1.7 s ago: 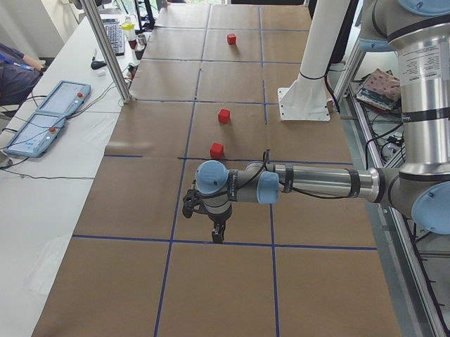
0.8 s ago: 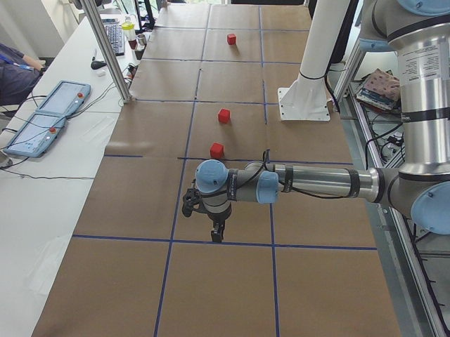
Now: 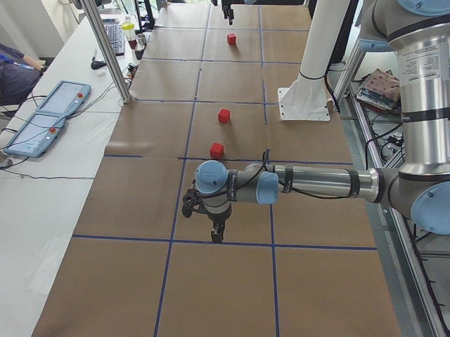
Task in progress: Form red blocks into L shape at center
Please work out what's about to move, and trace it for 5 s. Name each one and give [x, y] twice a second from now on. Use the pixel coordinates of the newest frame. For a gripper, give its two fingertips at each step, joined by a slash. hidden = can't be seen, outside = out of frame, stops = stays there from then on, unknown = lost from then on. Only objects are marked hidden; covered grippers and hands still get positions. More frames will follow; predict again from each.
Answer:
red block: [231, 39] [231, 39] [231, 39] [231, 39] [231, 39] [229, 40] [224, 40] [224, 53] [228, 82] [229, 89] [229, 96]
robot's right gripper: [232, 28]/[227, 22] [234, 33]/[230, 28] [237, 39]/[232, 33] [235, 43]/[231, 37] [235, 43]/[231, 38] [235, 43]/[232, 40] [228, 41]/[225, 37] [226, 62]/[225, 58] [231, 91]/[232, 86] [232, 103]/[233, 97] [232, 104]/[233, 97]

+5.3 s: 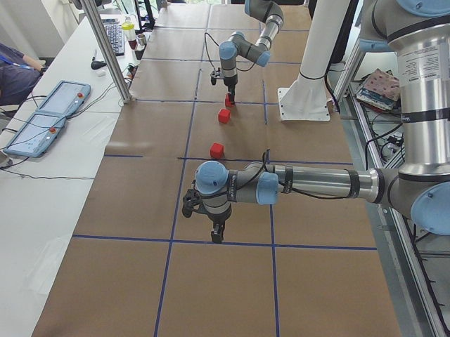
robot's left gripper: [220, 238]/[225, 214] [220, 238]/[225, 214] [218, 234]/[223, 210] [199, 217]/[207, 195] [185, 198]/[196, 178] [191, 164]/[201, 146] [206, 129]/[212, 114] [217, 118]/[220, 105] [221, 117]/[224, 105] [222, 121]/[225, 109] [222, 121]/[224, 112]
robot's right gripper: [233, 104]/[233, 97] [226, 97]/[228, 87] [205, 72]/[206, 64] [194, 43]/[193, 36] [208, 22]/[204, 16] [230, 7]/[227, 1] [235, 6]/[233, 1] stops

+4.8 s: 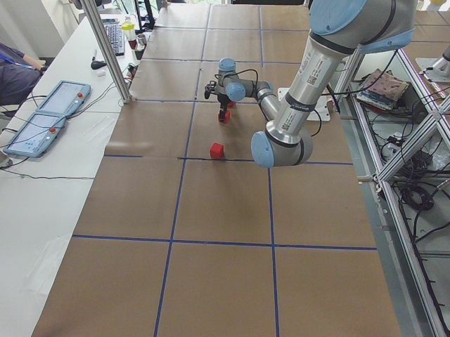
red block: [224, 116] [220, 111] [217, 106] [217, 104] [219, 102] stops
robot's left gripper: [222, 122]/[225, 111] [221, 120]/[222, 113] [215, 113]/[215, 106] [213, 104]/[214, 98] [218, 104]/[219, 98] stops

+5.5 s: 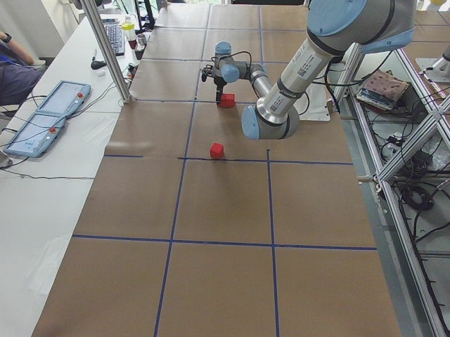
robot's left gripper: [219, 104]/[220, 96] [215, 100]/[218, 89] [211, 97]/[214, 86] [202, 106]/[206, 93] [201, 129]/[207, 115] [200, 145]/[208, 132] [209, 148]/[215, 135] [210, 151]/[216, 138] [211, 156]/[217, 144] [213, 155]/[217, 147] [209, 139]/[211, 132]

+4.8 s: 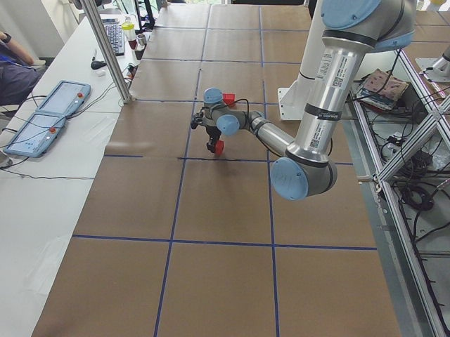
red block: [217, 147] [217, 132] [217, 116] [217, 106] [219, 105] stops
robot's left gripper: [211, 146]/[214, 139] [211, 127]/[208, 120] [221, 113]/[211, 109] [222, 110]/[212, 110] [224, 110]/[215, 110] [225, 108]/[216, 108] [226, 109]/[216, 109] [226, 109]/[216, 109] [227, 108]/[215, 108] [228, 104]/[212, 103] [226, 104]/[210, 100]

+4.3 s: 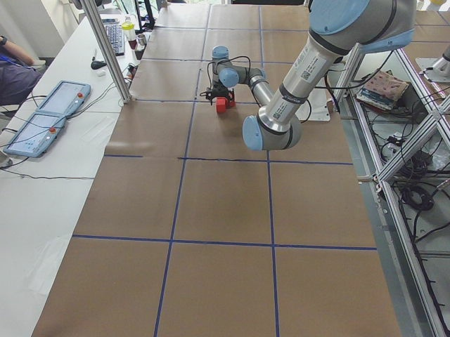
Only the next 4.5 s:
robot's left gripper: [228, 106]/[213, 105] [229, 102]/[213, 100] [221, 113]/[207, 105] [217, 140]/[212, 127] [195, 176]/[200, 158] [189, 233]/[197, 210] [204, 249]/[208, 224] [201, 246]/[206, 221] stops

